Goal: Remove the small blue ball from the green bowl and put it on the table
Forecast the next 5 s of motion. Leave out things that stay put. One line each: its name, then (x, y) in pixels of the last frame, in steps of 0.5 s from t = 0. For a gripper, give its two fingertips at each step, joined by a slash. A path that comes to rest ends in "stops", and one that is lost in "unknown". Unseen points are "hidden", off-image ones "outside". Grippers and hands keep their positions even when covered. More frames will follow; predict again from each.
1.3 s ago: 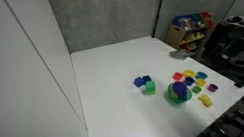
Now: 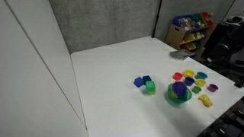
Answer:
small blue ball: (180, 88) (180, 88) (180, 88) (180, 88) (180, 88) (180, 88) (178, 87) (176, 80) (174, 69) (158, 58) (148, 50)
gripper: (220, 60)/(207, 65) (212, 75)/(197, 78) (209, 79)/(195, 82) (204, 76)/(190, 79) (197, 80)/(184, 83) (190, 85)/(179, 88) (185, 86)/(178, 89) (183, 78)/(176, 80) (187, 60)/(178, 62) (193, 59)/(180, 61) (204, 56)/(188, 58)

